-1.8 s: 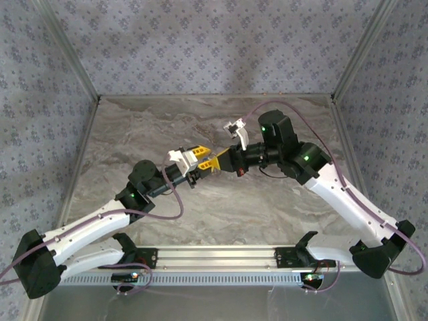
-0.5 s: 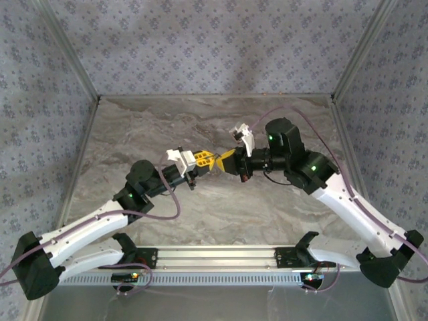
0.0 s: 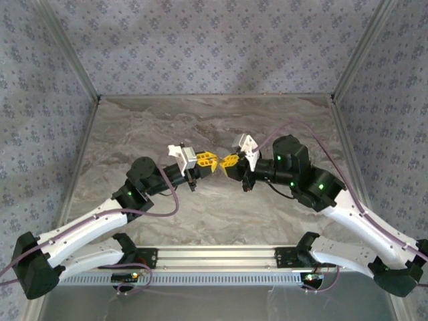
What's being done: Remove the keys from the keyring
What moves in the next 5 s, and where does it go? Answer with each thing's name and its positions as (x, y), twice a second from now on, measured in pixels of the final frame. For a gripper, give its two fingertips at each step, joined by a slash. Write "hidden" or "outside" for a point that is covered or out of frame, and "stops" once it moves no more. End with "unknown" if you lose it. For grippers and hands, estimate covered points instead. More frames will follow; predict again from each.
keyring with blue tag: (217, 161) (219, 163) (219, 165) (220, 167) (219, 169) (216, 172) (213, 174) (210, 171) (208, 163) (205, 158) (202, 153)
robot's left gripper: (216, 157)/(217, 157) (218, 158)/(218, 159) (218, 160)/(218, 161) (217, 160)/(217, 161) (216, 162)/(217, 163) (218, 167)/(218, 168) (217, 170)/(217, 171) (215, 170)/(215, 171) (212, 162)/(215, 167) (204, 146)/(214, 159) (207, 149)/(218, 167)
robot's right gripper: (221, 164)/(221, 164) (222, 167)/(222, 166) (221, 169)/(221, 169) (219, 169)/(219, 168) (217, 169)/(217, 169) (215, 170)/(215, 170) (213, 173)/(213, 173) (210, 171)/(210, 171) (210, 166)/(210, 166) (209, 157)/(209, 157) (208, 149)/(208, 149)

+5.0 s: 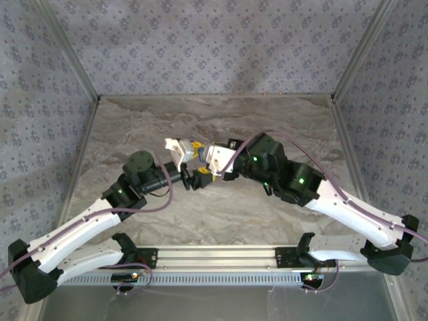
keyring with blue tag: (201, 153) (207, 148) (213, 143) (218, 148) (216, 141) (214, 138) stops
small silver key: hidden hidden (219, 142) (225, 140) (224, 135) (222, 132) stops
robot's left gripper: (206, 148)/(218, 166) (207, 160)/(215, 182) (186, 143)/(198, 161) (201, 125)/(205, 133) (210, 122)/(210, 125) (221, 127)/(219, 130) (222, 128)/(220, 130) (221, 127)/(220, 129) (218, 125)/(217, 127) (214, 125)/(213, 129) (214, 129)/(213, 136)
robot's right gripper: (208, 150)/(208, 150) (207, 141)/(207, 141) (219, 144)/(219, 144) (226, 146)/(226, 146) (224, 136)/(224, 136) (220, 136)/(220, 135) (219, 135)/(219, 135) (221, 133)/(221, 133) (222, 132)/(222, 132) (222, 132)/(222, 132) (219, 135)/(219, 135)

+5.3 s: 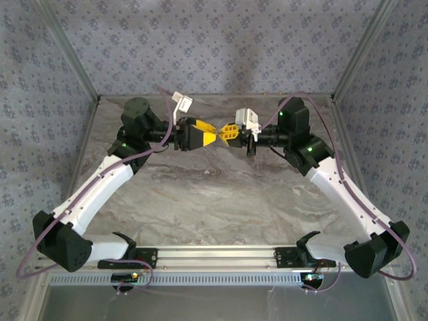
robot's left gripper: (216, 132)/(215, 137) (217, 134)/(216, 136) (217, 134)/(217, 135) (216, 133)/(216, 134) (214, 132)/(214, 136) (210, 127)/(210, 131) (212, 130)/(212, 132) (212, 131)/(212, 131) (209, 130)/(209, 130) (206, 125)/(206, 127) (206, 127)/(207, 130)

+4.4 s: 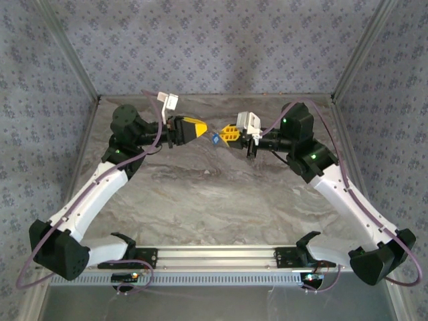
robot's left gripper: (206, 126)/(206, 127) (205, 126)/(206, 130) (212, 129)/(212, 133) (214, 130)/(214, 133) (213, 131)/(213, 131) (210, 127)/(210, 128) (205, 123)/(206, 125) (206, 124)/(206, 127) (212, 126)/(213, 131) (215, 129)/(215, 133) (213, 131)/(213, 132)

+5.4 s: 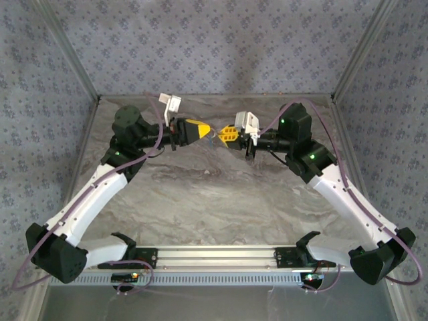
keyring with blue tag: (211, 140) (211, 138) (210, 140) (209, 140) (213, 138) (212, 136) (210, 136) (204, 139) (193, 159) (183, 170) (177, 175)
small silver key: (219, 134) (219, 134) (219, 134) (219, 134) (219, 133) (219, 133) (218, 138) (217, 151) (233, 156) (243, 155) hidden
robot's left gripper: (208, 127)/(208, 127) (204, 121)/(205, 124) (210, 129)/(211, 133) (213, 131)/(214, 133) (212, 132)/(212, 132) (211, 132)/(211, 132) (207, 124)/(207, 124) (201, 131)/(201, 131) (189, 153)/(189, 153) (176, 166)/(181, 165) (164, 161)/(176, 159)
robot's right gripper: (220, 136)/(220, 136) (220, 136)/(220, 135) (219, 136)/(219, 136) (219, 136)/(219, 136) (219, 136)/(219, 136) (220, 135)/(220, 135) (212, 144)/(213, 143) (217, 154)/(217, 154) (236, 155)/(236, 155) (242, 158)/(243, 158) (244, 164)/(244, 164)

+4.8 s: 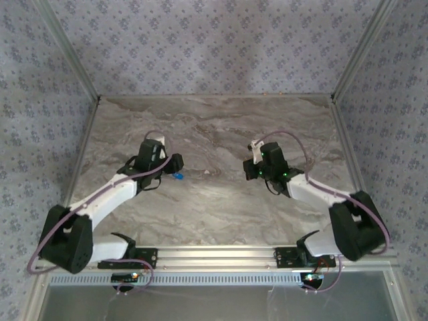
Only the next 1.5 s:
robot's left gripper: (169, 162)/(180, 160) (160, 165)/(173, 162) (143, 161)/(167, 156) (106, 168)/(130, 161)
robot's right gripper: (245, 163)/(245, 163) (241, 168)/(244, 168) (267, 150)/(290, 154) (291, 159)/(315, 163)

